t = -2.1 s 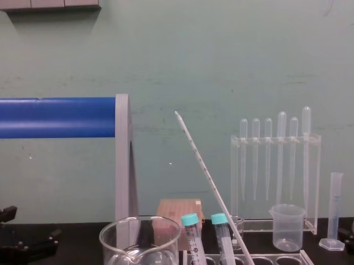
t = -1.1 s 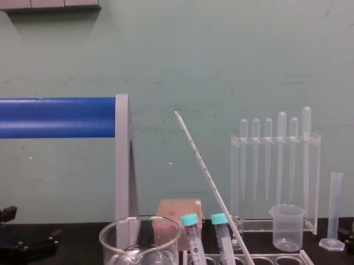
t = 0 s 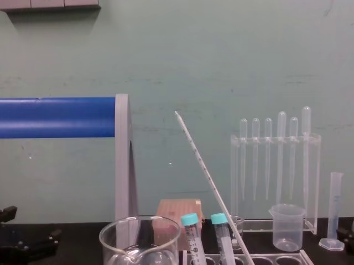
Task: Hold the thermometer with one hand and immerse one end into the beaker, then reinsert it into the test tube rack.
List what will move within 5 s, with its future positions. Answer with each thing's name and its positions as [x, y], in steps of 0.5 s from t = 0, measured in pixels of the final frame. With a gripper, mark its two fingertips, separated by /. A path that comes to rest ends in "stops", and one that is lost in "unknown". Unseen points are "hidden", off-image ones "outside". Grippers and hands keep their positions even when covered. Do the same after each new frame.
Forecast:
glass thermometer: [226, 213] [226, 213] [226, 213] [226, 213] [226, 213] [226, 210] [226, 196] [225, 182] [223, 109] [217, 23] [145, 43]
right gripper: [339, 233]/[353, 226] [296, 171]/[329, 161] [209, 161]/[241, 153] [185, 160]/[215, 152] [177, 161]/[205, 154] [172, 158]/[197, 152] [179, 138]/[195, 134] [187, 118]/[193, 117] outside outside outside

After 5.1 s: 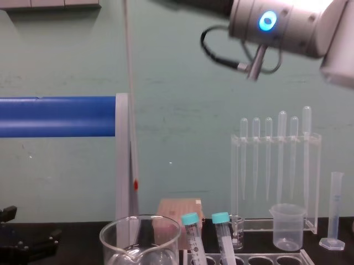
glass thermometer: [128, 52] [122, 128] [126, 190] [126, 190] [126, 191] [127, 191] [129, 192] [130, 194] stops
right gripper: outside [97, 63]/[102, 65] [97, 129]/[102, 128] [97, 129]/[102, 128] [98, 129]/[103, 128] [99, 129]/[104, 128] [100, 131]/[105, 129] [101, 132]/[106, 131] [100, 134]/[105, 132] stops

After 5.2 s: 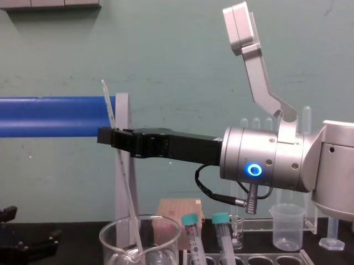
glass thermometer: [129, 197] [129, 197] [130, 197] [130, 197] [129, 197] [129, 196] [130, 162] [156, 80] [228, 40] [248, 106] [248, 163]
right gripper: [99, 135]/[104, 134] [100, 136]/[105, 134] [100, 137]/[105, 135] [99, 137]/[104, 136] [99, 137]/[104, 135] [99, 136]/[104, 135] [101, 96]/[106, 97] [111, 22]/[116, 24] outside [234, 61]/[240, 62] [221, 95]/[227, 95]

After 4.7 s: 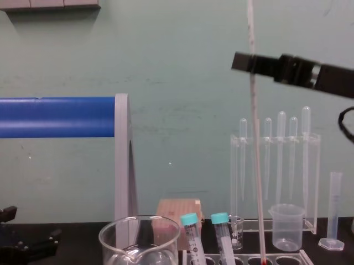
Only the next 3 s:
glass thermometer: [256, 132] [243, 183] [244, 201] [237, 208] [225, 213] stops
right gripper: [234, 61]/[240, 62] [213, 118]/[218, 118] [209, 137]/[214, 136] [206, 142]/[214, 140] [221, 152]/[230, 148] [269, 172]/[271, 168] [316, 192]/[313, 189]

